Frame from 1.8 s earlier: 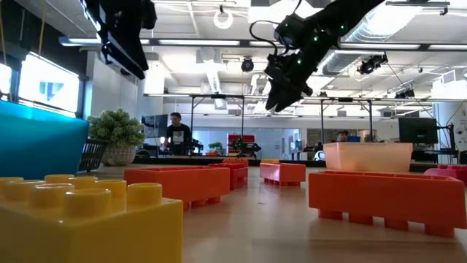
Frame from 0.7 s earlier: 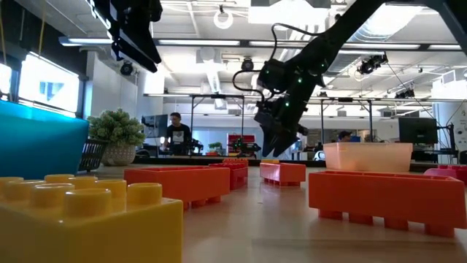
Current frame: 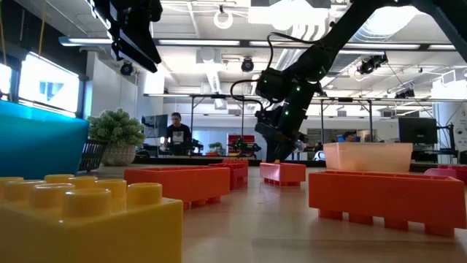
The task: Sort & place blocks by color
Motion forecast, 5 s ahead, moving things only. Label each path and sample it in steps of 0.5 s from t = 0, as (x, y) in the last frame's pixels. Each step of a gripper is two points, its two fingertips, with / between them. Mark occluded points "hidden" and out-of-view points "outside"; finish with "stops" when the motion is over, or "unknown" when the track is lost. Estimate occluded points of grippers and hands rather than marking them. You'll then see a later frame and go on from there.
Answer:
small yellow block: (271, 163) (285, 153) (313, 114) (342, 94) (364, 106) (370, 128) (371, 136) hidden hidden hidden hidden
robot's left gripper: (157, 71)/(160, 63) (157, 71)/(160, 63) (156, 71)/(159, 64) (169, 61)/(170, 53) (185, 39)/(185, 27) (185, 37)/(184, 25) (185, 37)/(184, 26) (184, 41)/(184, 32) (201, 50)/(207, 34) (217, 58)/(226, 39) (224, 25)/(235, 5)
robot's right gripper: (269, 167)/(274, 166) (284, 155)/(288, 155) (303, 111)/(307, 111) (343, 94)/(348, 92) (363, 109)/(369, 106) (370, 133)/(375, 130) (372, 140)/(378, 135) (375, 140)/(382, 136) (369, 128)/(377, 123) (364, 125)/(372, 120) (361, 125)/(369, 121)

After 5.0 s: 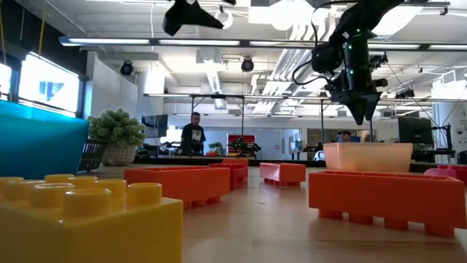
red block: (228, 176) (228, 176) (228, 176) (228, 176) (228, 176) (228, 176) (222, 176) (213, 176) (205, 175) (182, 130) (139, 88)
robot's left gripper: (224, 25)/(235, 5) outside (228, 20)/(244, 4) (231, 76)/(252, 69) (229, 105)/(254, 101) (221, 135)/(248, 134) (216, 155)/(246, 154) (212, 182)/(243, 185) (213, 184)/(228, 189) (202, 153)/(209, 157) (147, 87)/(151, 92)
robot's right gripper: (361, 125)/(369, 121) (360, 125)/(368, 121) (360, 125)/(368, 121) (359, 125)/(368, 121) (356, 125)/(365, 122) (356, 125)/(365, 122) (356, 125)/(365, 122) (356, 125)/(365, 122) (355, 125)/(365, 122) (354, 126)/(363, 123) (348, 125)/(356, 122)

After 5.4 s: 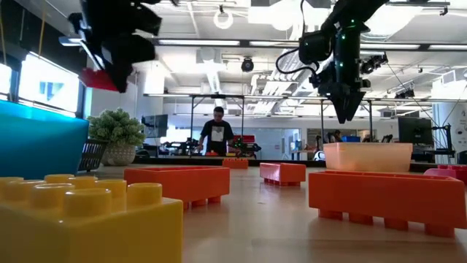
red block: (101, 80) (70, 106) hidden hidden hidden hidden hidden hidden hidden hidden hidden
robot's left gripper: (115, 83)/(121, 88) (81, 114)/(89, 119) (68, 132)/(76, 136) (67, 135)/(76, 140) (64, 135)/(75, 141) (72, 133)/(80, 140) (97, 124)/(104, 128) (120, 119)/(127, 121) (131, 118)/(140, 118) (139, 117)/(148, 115) (140, 117)/(148, 115)
robot's right gripper: (342, 123)/(349, 121) (338, 122)/(344, 121) (308, 116)/(315, 118) (295, 112)/(301, 113) (285, 106)/(291, 108) (326, 109)/(333, 116) (358, 102)/(363, 109) (391, 90)/(396, 98) (464, 64)/(463, 87) outside outside

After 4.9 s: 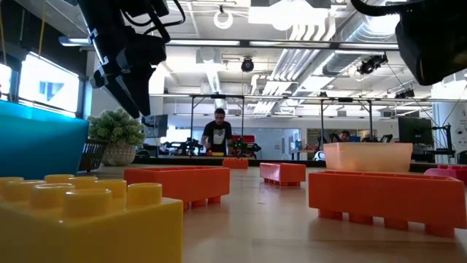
long yellow block: hidden hidden hidden hidden (379, 140) (364, 134) (341, 123) (340, 105) (352, 119) (358, 130) hidden
robot's left gripper: (139, 117)/(148, 115) (142, 116)/(151, 115) (142, 116)/(151, 114) (142, 116)/(151, 115) (143, 116)/(150, 115) (140, 114)/(146, 113) (158, 106)/(161, 103) (199, 77)/(201, 72) (216, 69)/(220, 66) (211, 75)/(217, 73) (210, 77)/(217, 72)
robot's right gripper: outside outside outside outside (382, 145)/(382, 144) (345, 145)/(346, 143) (333, 127)/(334, 125) (323, 101)/(325, 98) (350, 124)/(352, 122) (351, 135)/(355, 132) (349, 137)/(355, 134)

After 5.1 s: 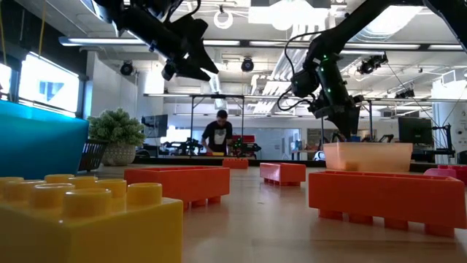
robot's left gripper: (210, 77)/(217, 72) (213, 65)/(220, 60) (207, 50)/(214, 48) (201, 63)/(207, 61) (194, 78)/(200, 74) (204, 73)/(211, 62) (206, 60)/(218, 44) (204, 44)/(215, 23) (195, 24)/outside (180, 18)/outside (179, 60)/(188, 36)
robot's right gripper: (350, 137)/(356, 134) (321, 107)/(329, 106) (304, 93)/(314, 95) (287, 85)/(299, 89) (276, 77)/(289, 82) (280, 79)/(291, 83) (282, 81)/(290, 84) (282, 81)/(292, 84) (281, 80)/(292, 84) stops

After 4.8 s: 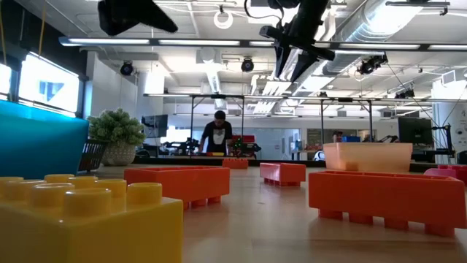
orange block: (177, 186) (177, 186) (177, 186) (177, 186) (170, 185) (162, 169) (152, 144) (125, 81) (38, 72) hidden hidden
robot's left gripper: (178, 33)/(186, 5) (192, 86)/(203, 63) (197, 136)/(209, 119) (195, 159)/(208, 150) (192, 201)/(207, 199) (192, 214)/(197, 221) (178, 156)/(181, 158) (149, 78)/(152, 75) (55, 79)/(55, 74) (6, 110)/(1, 107) (4, 113)/outside
robot's right gripper: (279, 78)/(291, 82) (279, 78)/(292, 82) (280, 78)/(293, 81) (281, 78)/(294, 81) (281, 78)/(294, 81) (281, 78)/(293, 81) (281, 78)/(292, 81) (281, 78)/(291, 81) (279, 73)/(289, 80) (301, 65)/(313, 72) (338, 42)/(353, 50)

